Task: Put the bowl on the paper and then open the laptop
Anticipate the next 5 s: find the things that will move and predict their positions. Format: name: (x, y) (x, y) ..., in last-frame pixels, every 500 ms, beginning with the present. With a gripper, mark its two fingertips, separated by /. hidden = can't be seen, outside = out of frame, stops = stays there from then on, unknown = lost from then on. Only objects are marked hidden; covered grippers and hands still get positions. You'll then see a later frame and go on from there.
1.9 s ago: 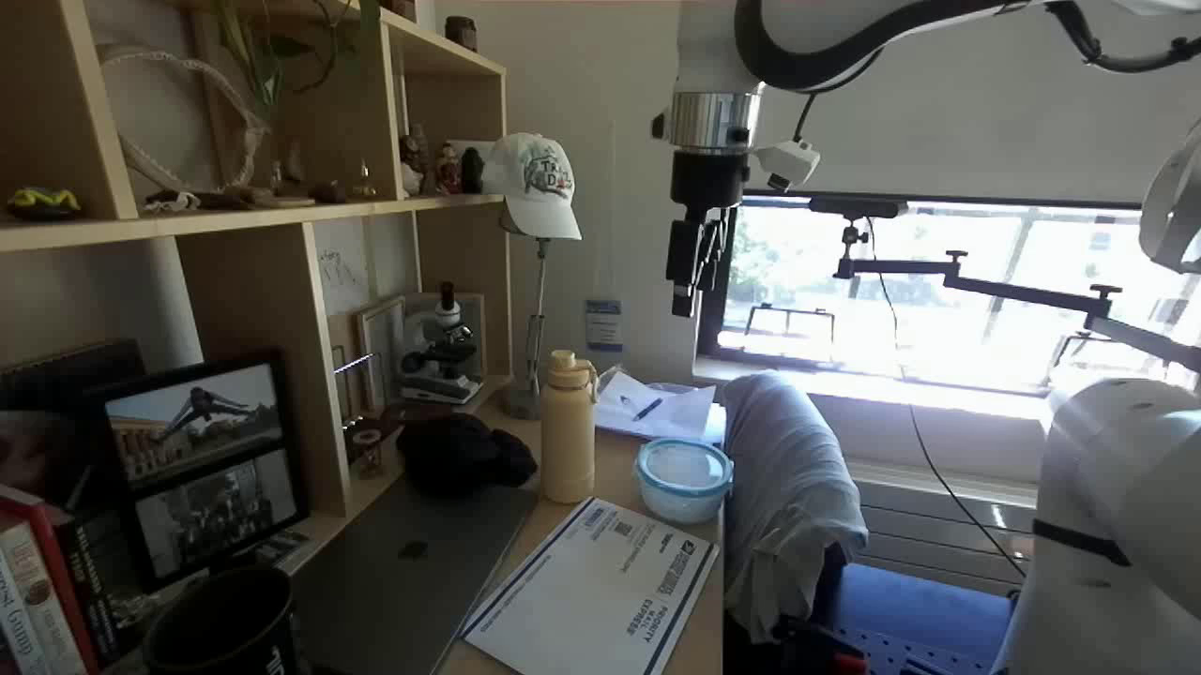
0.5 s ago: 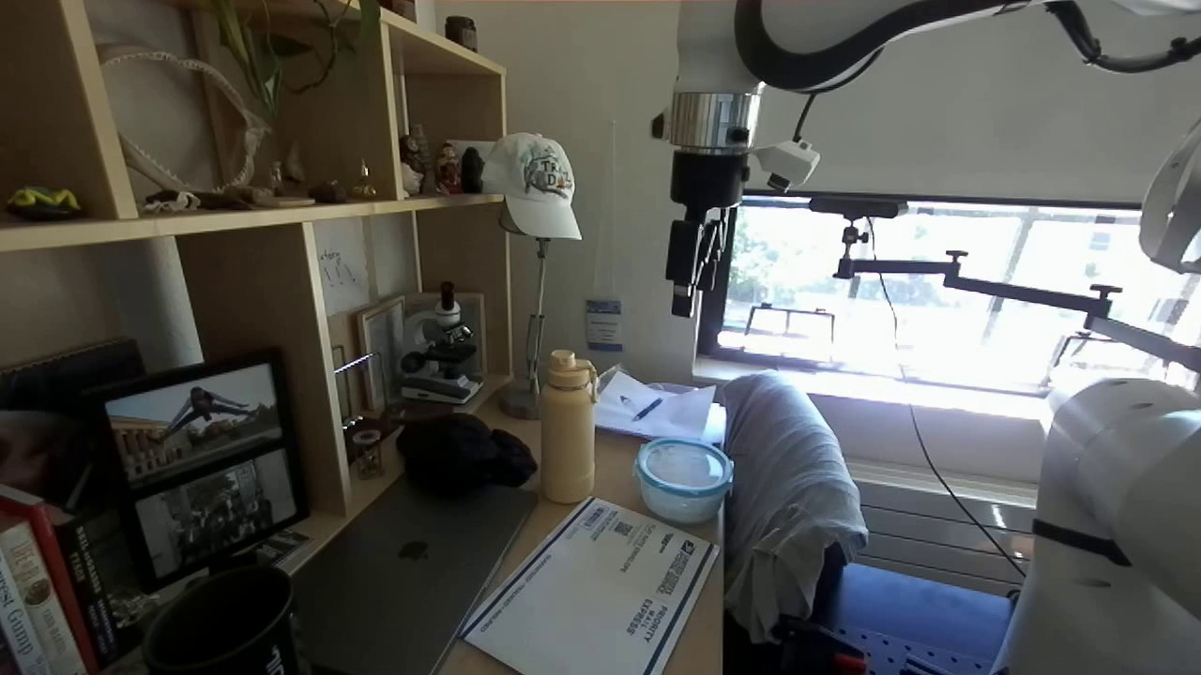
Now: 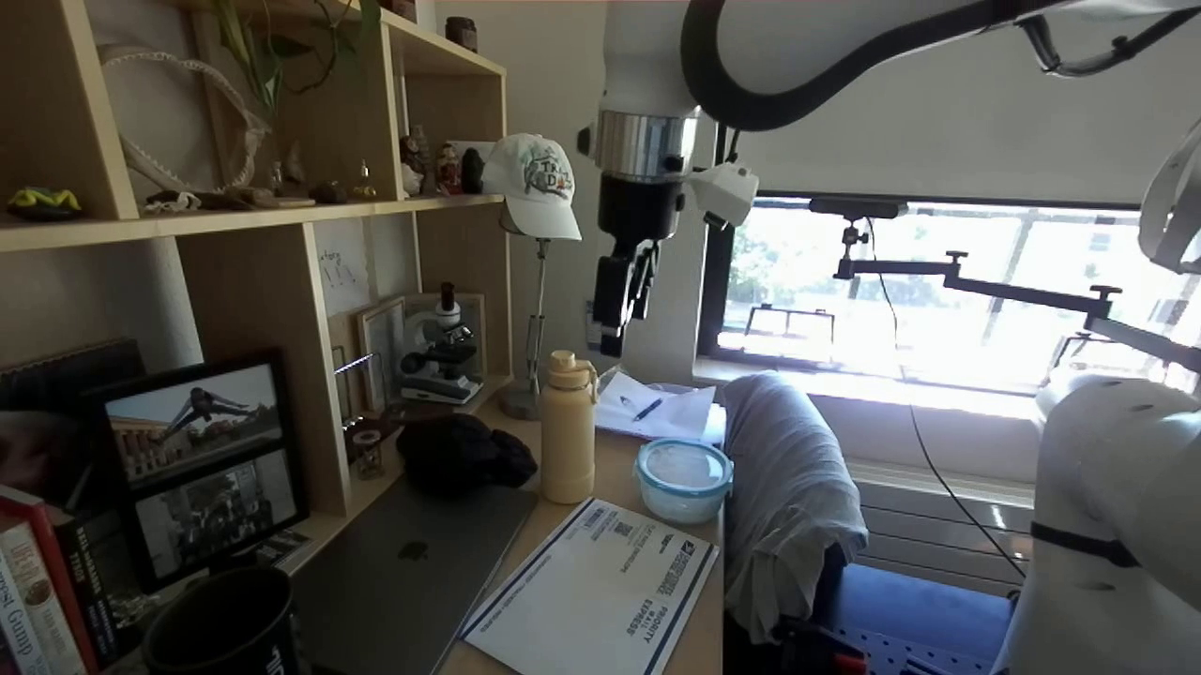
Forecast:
dark-rimmed ceramic bowl: hidden hidden hidden hidden hidden hidden hidden hidden hidden (531, 671) (564, 639)
gripper: (632, 316)/(611, 350) (520, 408)/(486, 458) (466, 535)/(417, 593) (452, 646)/outside outside outside outside outside outside (546, 671)/outside (657, 629)/(652, 632)

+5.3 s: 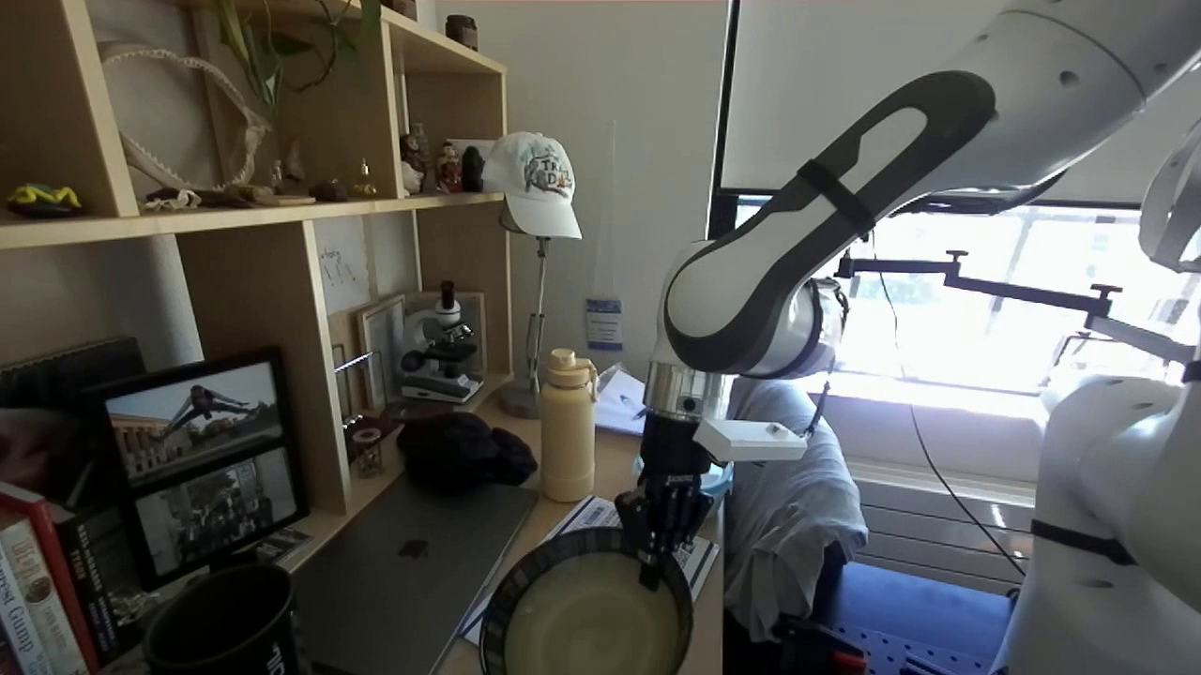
dark-rimmed ceramic bowl: (585, 617) (590, 565) (597, 557) (596, 565) (599, 571) stops
gripper: (656, 584)/(650, 585) (663, 536)/(656, 536) (669, 533)/(663, 534) (662, 549)/(655, 550) (666, 556)/(643, 556) (680, 542)/(626, 549) (669, 495)/(611, 512) (593, 431)/(532, 446) (539, 425)/(481, 441) (521, 462)/(463, 479) (515, 501)/(456, 516)

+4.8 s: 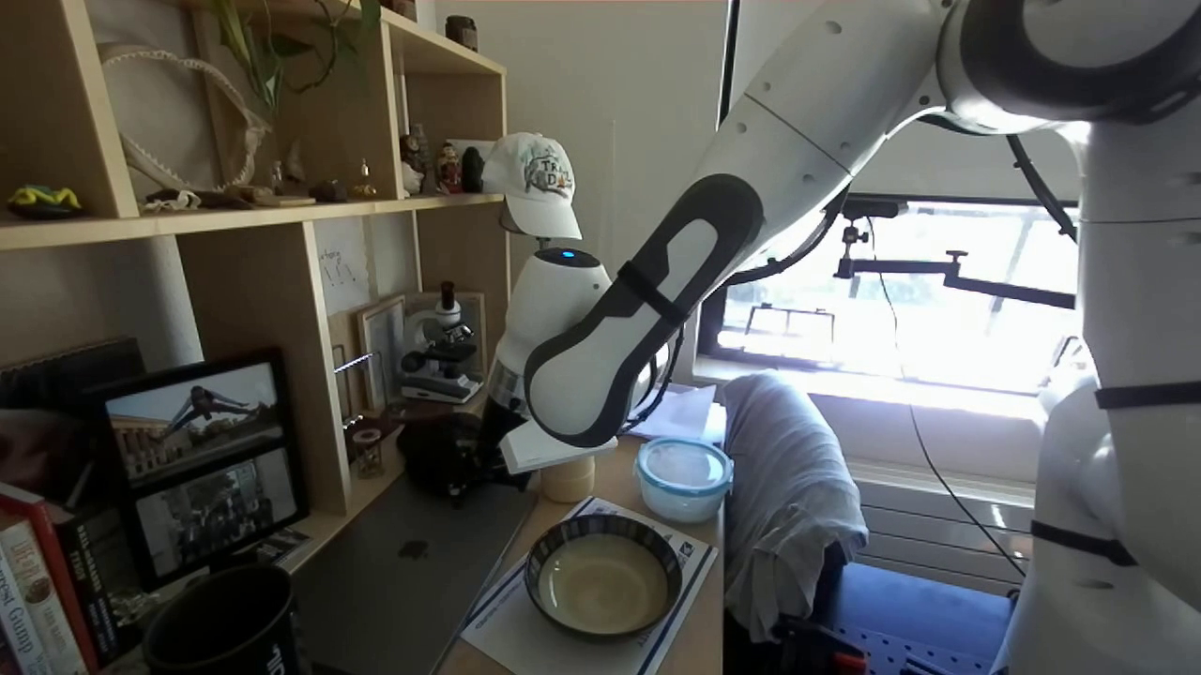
gripper: (517, 486)/(458, 503) (514, 519)/(453, 531) (519, 542)/(457, 553) (519, 556)/(456, 565) (513, 563)/(449, 568) (509, 568)/(444, 572) (507, 565)/(444, 567) (497, 550)/(435, 551) (486, 543)/(423, 544) (494, 545)/(431, 549) (502, 559)/(439, 563)

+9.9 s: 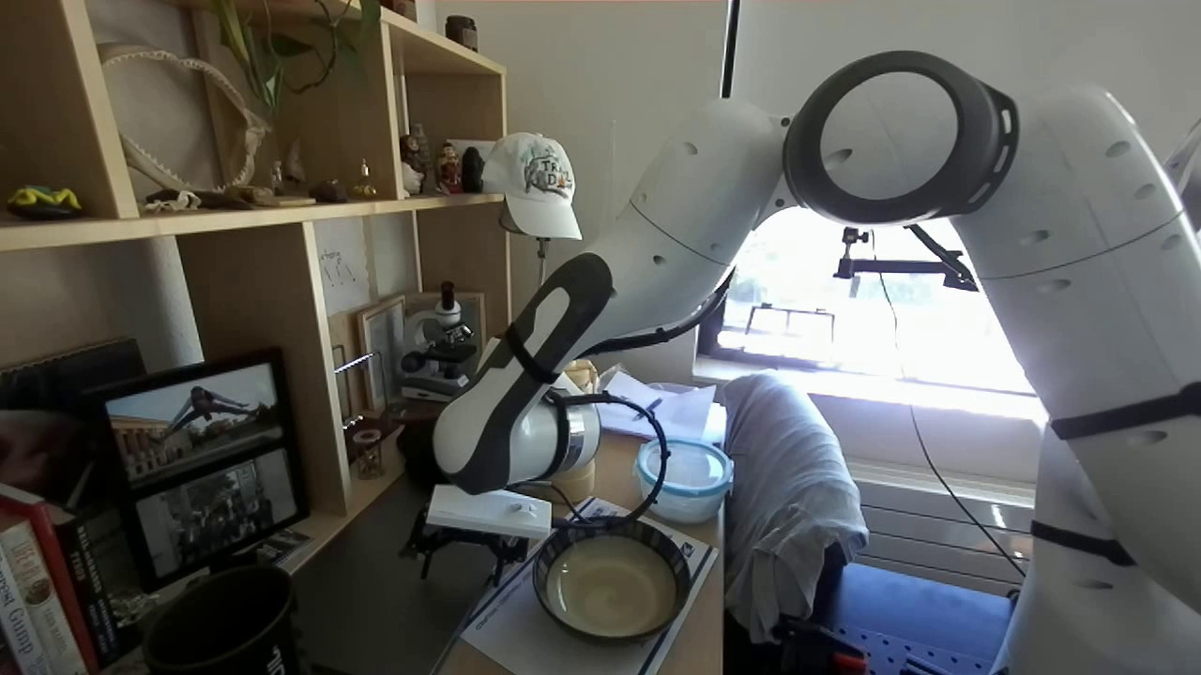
grey laptop: (402, 570) (399, 570) (398, 570) (398, 570) (398, 570) (398, 569) (398, 568) (396, 567) (395, 565) (391, 560) (385, 552)
gripper: (494, 579)/(430, 573) (491, 578)/(428, 569) (490, 577)/(428, 566) (490, 577)/(428, 567) (491, 576)/(428, 570) (490, 568)/(425, 566) (489, 565)/(425, 564) (489, 561)/(424, 559) (487, 551)/(421, 550) (479, 527)/(412, 526) (451, 479)/(382, 475)

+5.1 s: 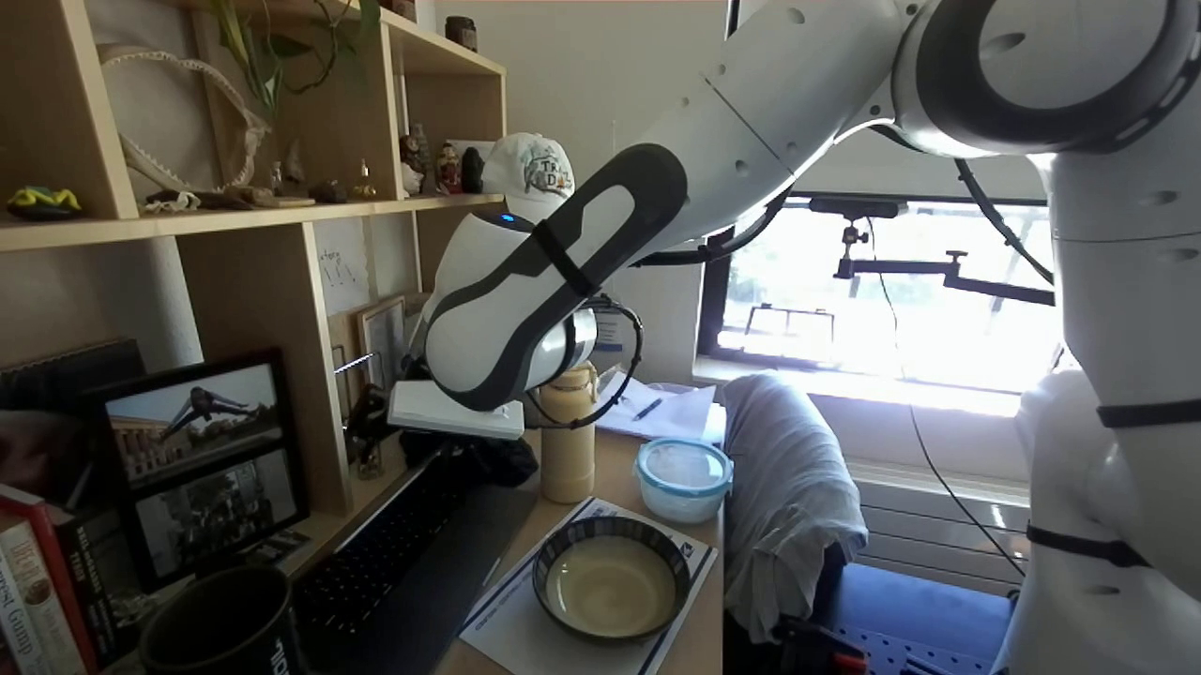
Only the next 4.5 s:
gripper: (437, 463)/(367, 457) (387, 439)/(315, 429) (365, 440)/(293, 432) (355, 433)/(283, 423) (345, 421)/(274, 409) (330, 397)/(258, 380) (317, 358)/(243, 335) (365, 390)/(290, 375) (436, 411)/(365, 407) (458, 429)/(389, 429)

